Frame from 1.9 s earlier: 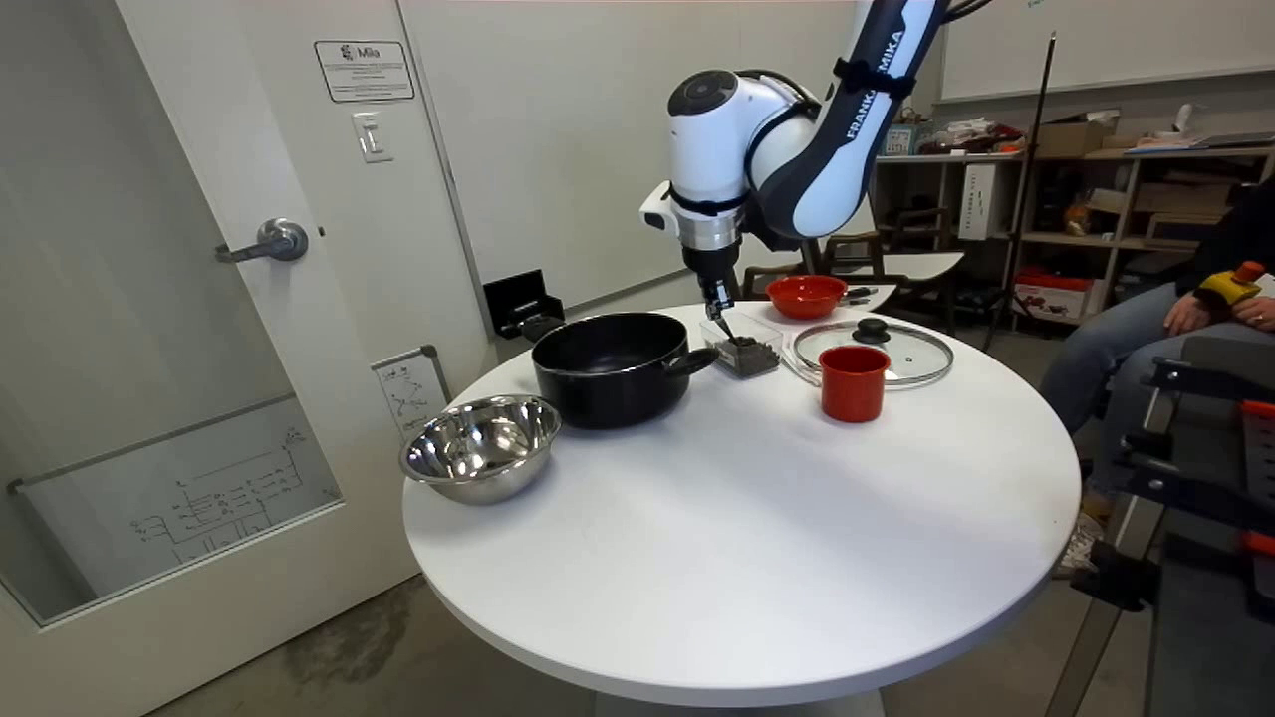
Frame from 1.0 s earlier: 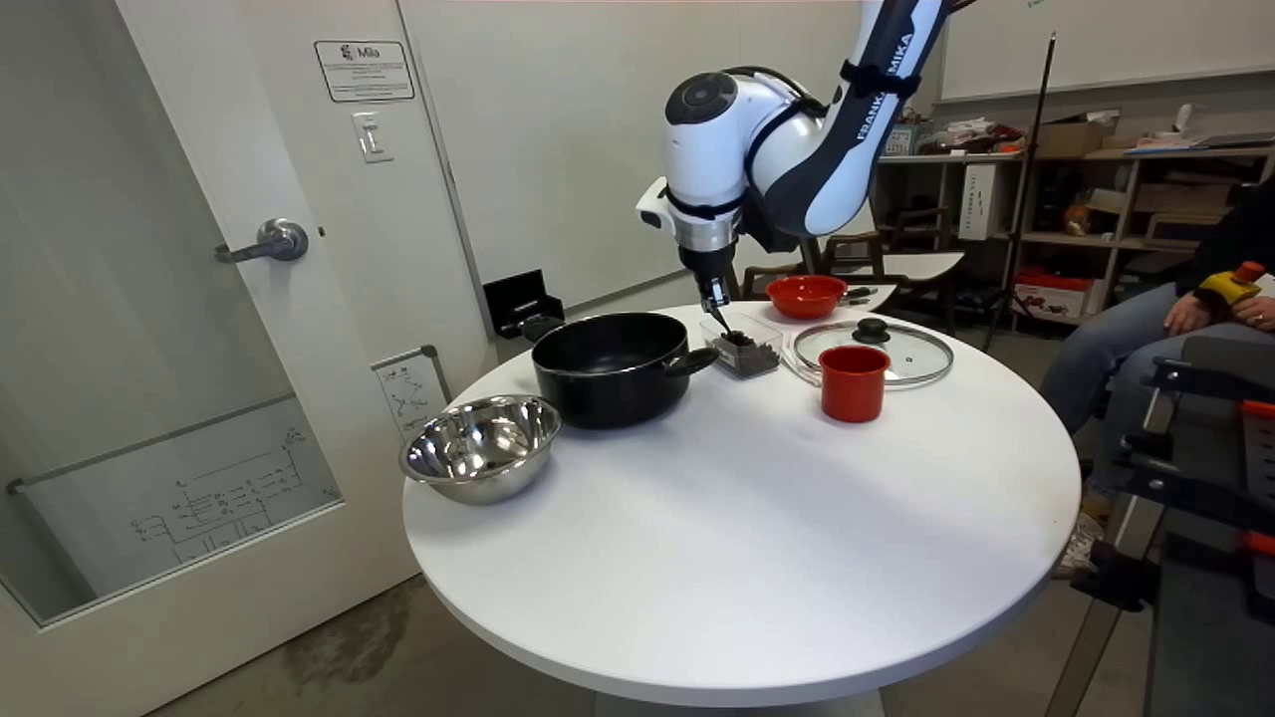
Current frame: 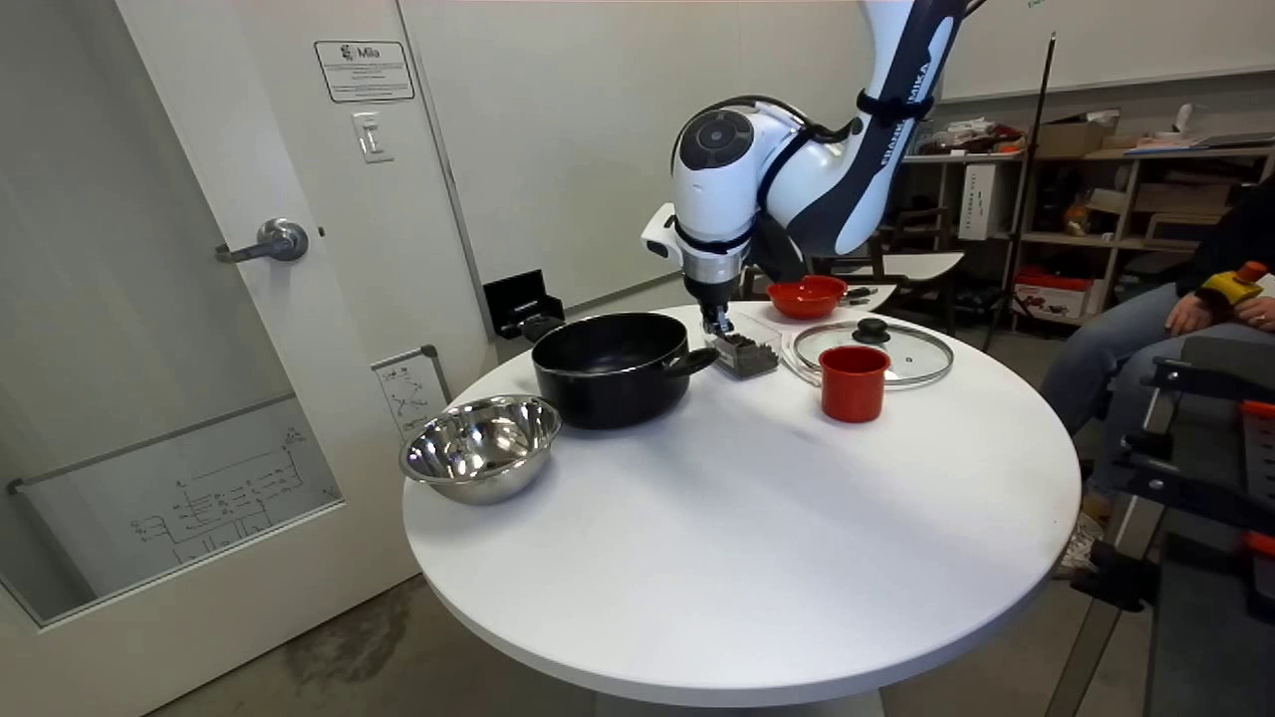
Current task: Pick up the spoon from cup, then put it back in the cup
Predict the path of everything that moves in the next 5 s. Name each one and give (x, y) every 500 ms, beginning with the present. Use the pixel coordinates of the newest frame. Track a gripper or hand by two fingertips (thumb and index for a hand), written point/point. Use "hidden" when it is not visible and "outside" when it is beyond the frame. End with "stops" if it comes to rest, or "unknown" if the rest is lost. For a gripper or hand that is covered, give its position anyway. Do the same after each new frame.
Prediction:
metal spoon: (727, 337) (724, 341) (719, 344) (717, 342) (721, 339) (720, 334) (712, 324) (705, 313) (697, 281) (698, 240) (699, 199)
gripper: (707, 328)/(708, 331) (694, 338)/(695, 341) (688, 344)/(689, 347) (691, 335)/(692, 339) (694, 330)/(695, 333) (696, 326)/(697, 330) (686, 319)/(687, 322) (681, 312)/(681, 316) (679, 275)/(679, 279) (671, 218)/(671, 222) (667, 166)/(667, 170)

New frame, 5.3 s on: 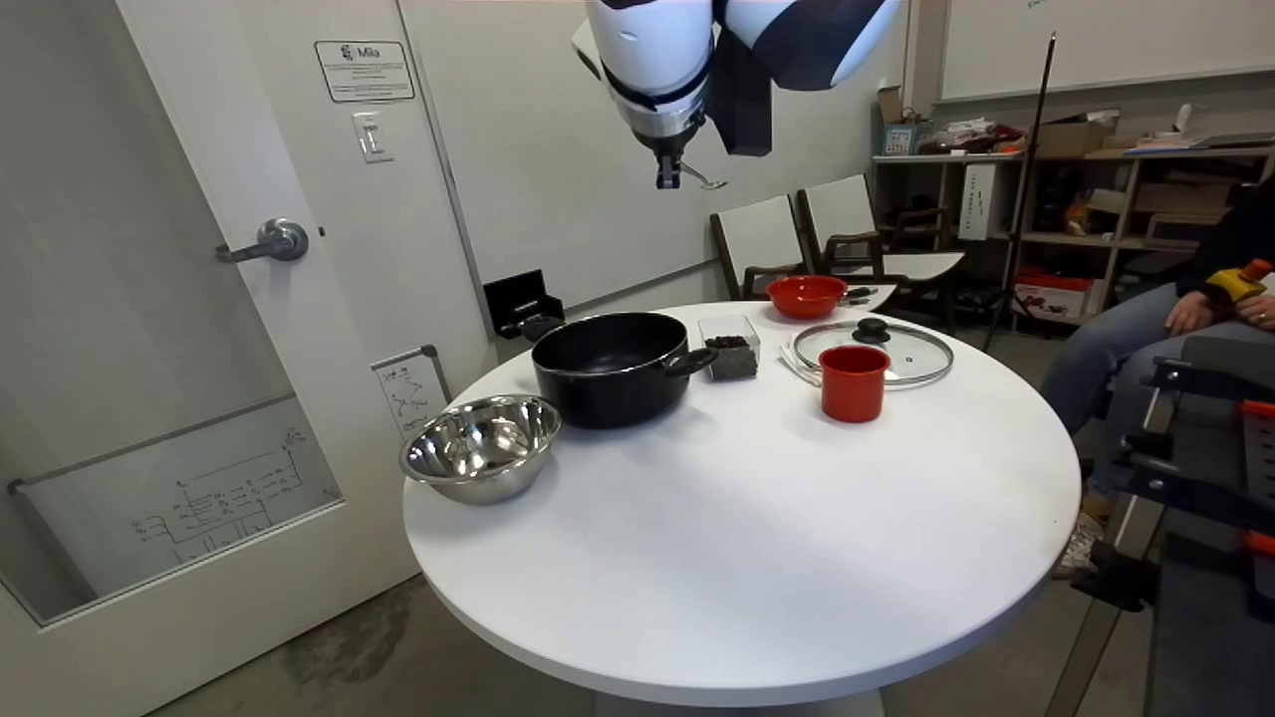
metal spoon: (699, 177) (705, 171) (720, 165) (721, 172) (709, 188) (709, 207) (706, 241) (706, 261) (708, 279) (709, 295) (710, 306)
yellow emergency stop box: (1229, 291) (1229, 291) (1229, 291) (1229, 291) (1229, 291) (1229, 291) (1229, 291) (1232, 290) (1243, 294) (1264, 310) (1267, 318)
human hand on the left: (1165, 323)/(1171, 335) (1165, 323)/(1171, 335) (1165, 323)/(1171, 335) (1165, 323)/(1171, 335) (1165, 323)/(1171, 335) (1165, 323)/(1171, 335) (1165, 323)/(1171, 335) (1171, 324)/(1176, 337) (1192, 325)/(1194, 339) (1234, 327)/(1231, 341) (1237, 329)/(1235, 341)
gripper: (667, 160)/(667, 164) (670, 152)/(670, 157) (689, 144)/(689, 149) (687, 152)/(687, 156) (680, 170)/(680, 174) (680, 186)/(680, 190) (676, 220)/(675, 224) (677, 247)/(677, 251) (681, 263)/(681, 267) (685, 279)/(685, 282) (683, 291)/(683, 295)

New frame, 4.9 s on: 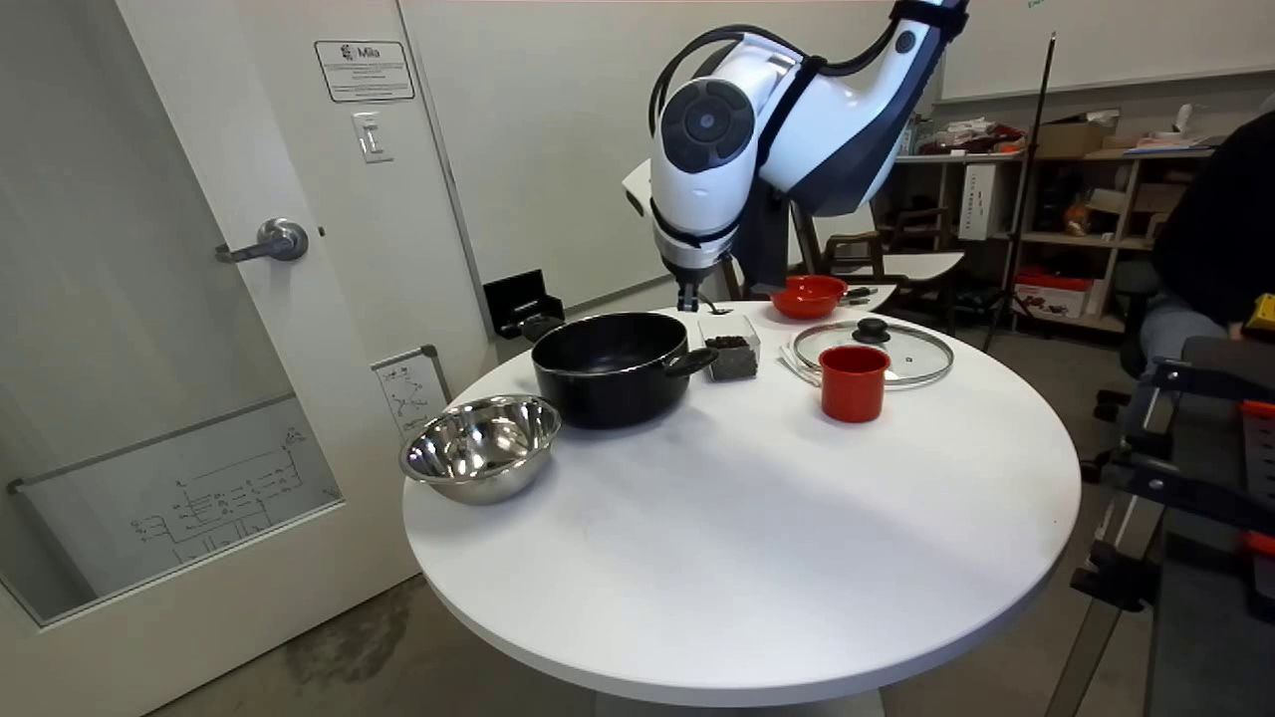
metal spoon: (709, 305) (711, 310) (711, 315) (705, 313) (701, 311) (701, 311) (701, 311) (700, 308) (692, 296) (720, 298) (771, 310)
gripper: (684, 288)/(683, 291) (686, 297)/(686, 300) (691, 299)/(690, 303) (686, 294)/(686, 297) (685, 289)/(684, 293) (690, 286)/(688, 289) (691, 288)/(689, 290) (687, 282)/(685, 285) (669, 274)/(668, 277) (670, 233)/(668, 236) (775, 277)/(774, 280)

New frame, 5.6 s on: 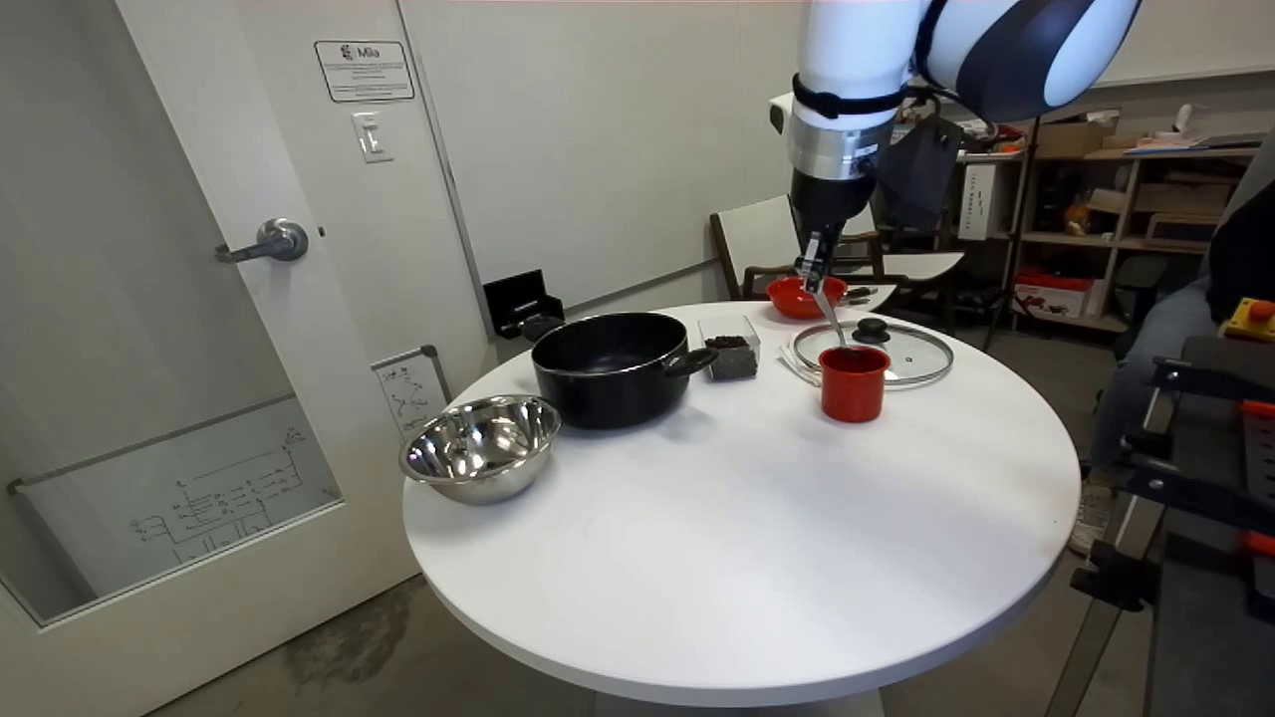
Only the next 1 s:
metal spoon: (833, 325) (838, 337) (835, 368)
gripper: (810, 288)/(808, 291) (821, 304)/(819, 306) (824, 322)/(817, 336)

